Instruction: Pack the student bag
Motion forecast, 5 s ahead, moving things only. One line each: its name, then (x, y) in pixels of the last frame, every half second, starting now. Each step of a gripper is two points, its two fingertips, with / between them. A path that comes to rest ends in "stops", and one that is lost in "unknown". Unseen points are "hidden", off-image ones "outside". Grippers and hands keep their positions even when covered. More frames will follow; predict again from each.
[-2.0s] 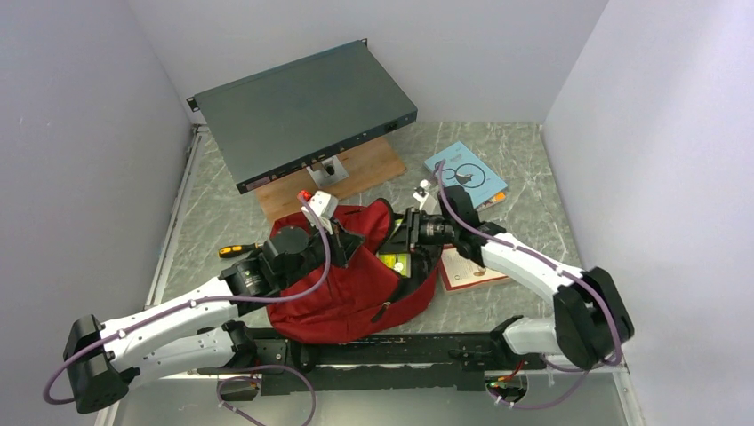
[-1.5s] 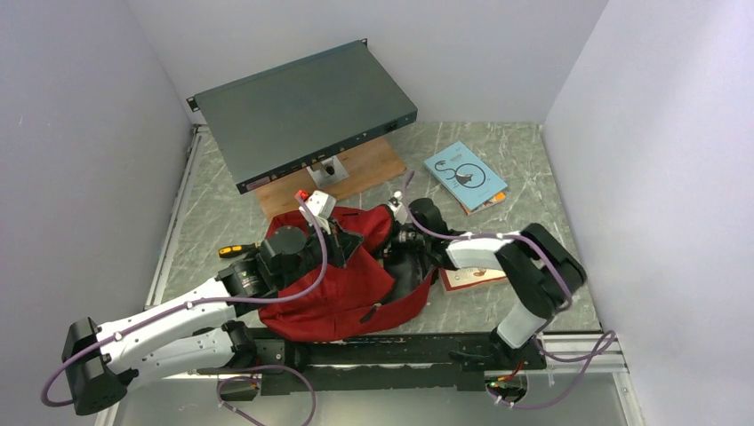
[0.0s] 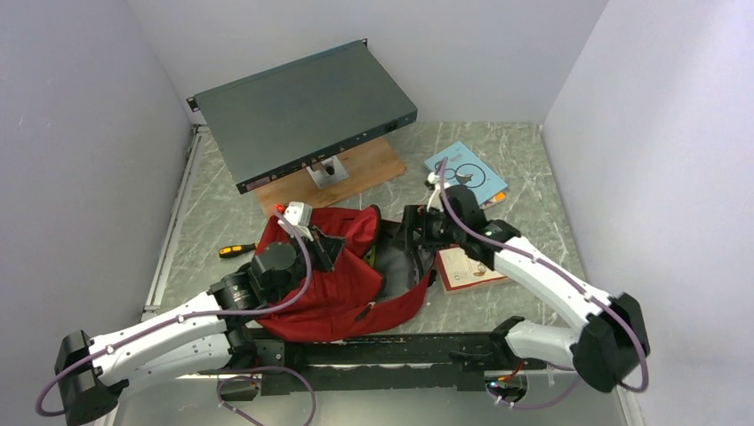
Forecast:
light blue book: (465, 175) (465, 175) (465, 175) (465, 175) (465, 175) (464, 175) (456, 170) (444, 164) (431, 217) (428, 245) (413, 265)
left gripper: (345, 239)/(342, 245) (362, 245)/(358, 251) (367, 248)/(364, 254) (368, 248)/(364, 254) (369, 248)/(366, 254) (372, 248)/(368, 254) (370, 247)/(367, 253) (368, 246)/(364, 252) stops
right gripper: (395, 232)/(399, 248) (449, 203)/(467, 224) (490, 177)/(507, 201) (502, 175)/(510, 195) (498, 174)/(504, 191) (493, 175)/(501, 188) (484, 165)/(489, 173) (472, 151)/(476, 157) (453, 197)/(457, 202) (449, 219)/(452, 224) (431, 234)/(434, 239)

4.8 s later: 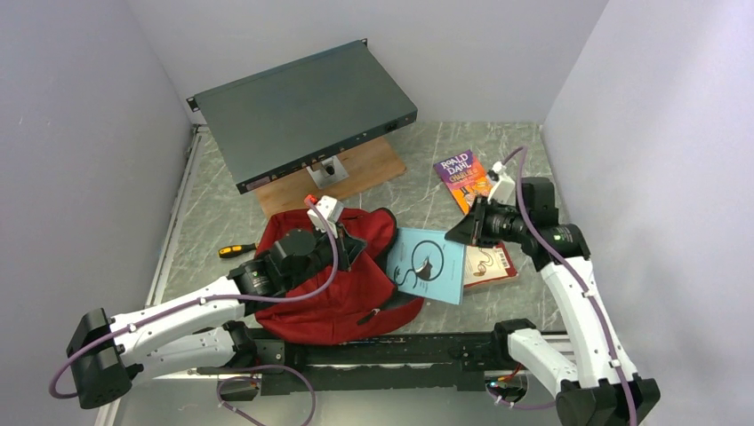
light blue book: (425, 265) (384, 265) (356, 259) hidden hidden hidden hidden hidden hidden hidden hidden
red-bordered cream book: (475, 264) (475, 264) (475, 264) (475, 264) (475, 264) (475, 264) (475, 264) (462, 254) (450, 242) (451, 234) (451, 234)
left gripper: (366, 241)/(363, 247) (370, 241)/(366, 247) (370, 241)/(366, 247) (372, 245)/(369, 251) (359, 242)/(356, 248) (357, 243)/(353, 249) (357, 244)/(353, 250) (366, 245)/(357, 260) (393, 240)/(379, 263) (459, 229)/(445, 252) (484, 232)/(470, 253)
right gripper: (445, 234)/(449, 239) (399, 234)/(402, 239) (377, 234)/(380, 240) (367, 228)/(369, 235) (375, 229)/(379, 246) (414, 221)/(416, 238) (475, 240)/(487, 261) (474, 244)/(492, 266) (462, 234)/(482, 255) (483, 218)/(500, 237) (489, 234)/(504, 258)

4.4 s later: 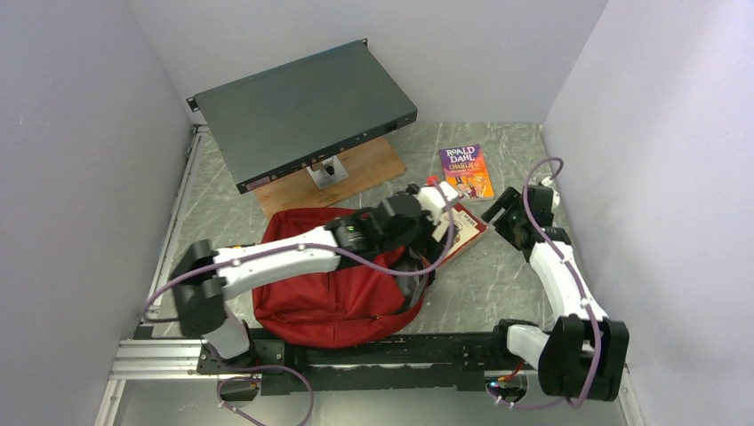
red-bordered cream book: (451, 234) (451, 234) (448, 232) (443, 229) (439, 227) (439, 227) (441, 224) (450, 203) (443, 194) (401, 207) (387, 205)
left gripper: (456, 228)/(442, 252) (481, 232)/(467, 253) (485, 234)/(472, 251) (478, 234)/(467, 249) (475, 233)/(464, 248) (474, 230)/(464, 247) (470, 227)/(459, 245) (453, 217)/(442, 240) (418, 212)/(404, 239) (365, 225)/(348, 245) (371, 228)/(361, 236)
right gripper: (482, 217)/(500, 234) (488, 232)/(504, 255) (487, 235)/(497, 260) (482, 231)/(485, 255) (478, 228)/(473, 249) (473, 225)/(463, 243) (470, 217)/(464, 230) (466, 201)/(466, 210) (451, 194)/(455, 199) (414, 205)/(418, 209) (402, 204)/(405, 209)

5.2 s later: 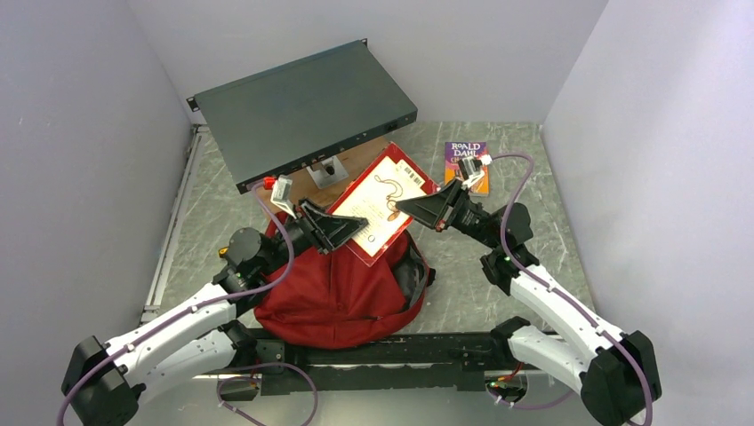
red-bordered cream book: (382, 204) (361, 200) (363, 220) (368, 235) (374, 243) (385, 225) (434, 210) (459, 217) (443, 233) (433, 243) (423, 254)
left gripper: (369, 220)/(363, 227) (348, 215)/(344, 221) (349, 232)/(345, 237) (350, 244)/(346, 248) (352, 251)/(348, 255) (354, 239)/(348, 245) (374, 241)/(365, 254) (392, 247)/(382, 262) (388, 245)/(380, 256) (379, 241)/(372, 250) (369, 237)/(364, 244)
right gripper: (396, 204)/(399, 208) (390, 219)/(402, 227) (403, 224)/(413, 232) (399, 229)/(408, 236) (394, 234)/(402, 238) (403, 231)/(408, 235) (444, 226)/(447, 232) (462, 234)/(466, 239) (448, 247)/(451, 252) (438, 257)/(442, 261) (429, 266)/(433, 270)

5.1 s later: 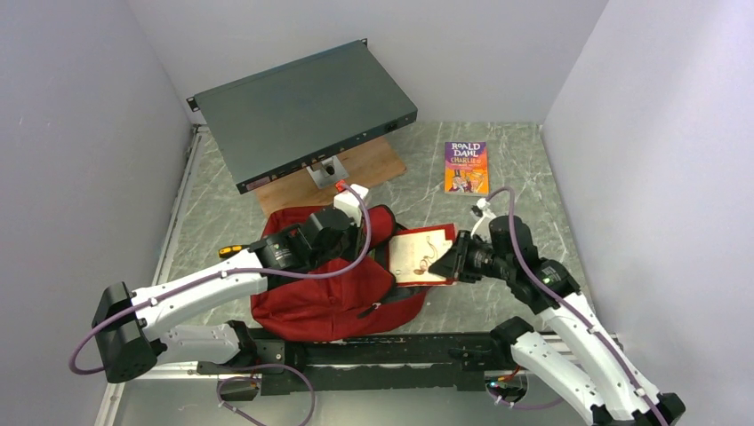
left gripper: (368, 237)/(363, 244) (365, 237)/(361, 244) (362, 237)/(358, 244) (359, 237)/(355, 244) (359, 237)/(355, 244) (360, 237)/(356, 245) (369, 242)/(364, 250) (380, 250)/(373, 259) (385, 253)/(377, 263) stops
right gripper: (428, 267)/(431, 272) (408, 264)/(414, 272) (393, 261)/(402, 273) (378, 258)/(391, 273) (386, 250)/(400, 265) (398, 241)/(413, 255) (425, 216)/(441, 232) (466, 187)/(481, 205) (479, 177)/(489, 191) (476, 174)/(484, 186) (473, 171)/(479, 182)

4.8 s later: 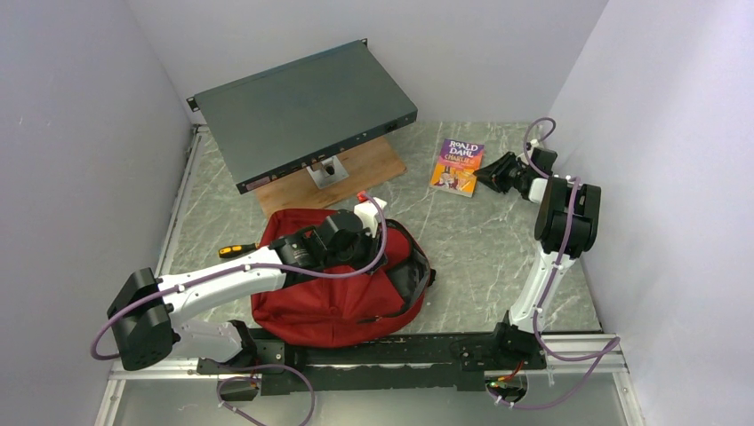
purple and orange Roald Dahl book: (457, 167) (455, 166) (450, 164) (448, 164) (448, 164) (448, 164) (445, 165) (439, 170) (429, 179) (426, 183) (423, 187)
left gripper: (386, 255)/(378, 265) (388, 256)/(379, 266) (389, 257)/(379, 267) (391, 251)/(378, 268) (393, 249)/(377, 269) (394, 251)/(378, 271) (395, 252)/(379, 272) (399, 248)/(383, 269) (407, 232)/(393, 259) (430, 220)/(416, 241) (454, 209)/(441, 223)
right gripper: (474, 172)/(481, 182) (471, 170)/(477, 180) (467, 172)/(471, 178) (461, 174)/(464, 179) (464, 163)/(470, 172) (474, 147)/(483, 160) (475, 145)/(481, 157) (470, 153)/(474, 161) (464, 165)/(468, 170) (468, 173)/(473, 183) (473, 181)/(479, 196)

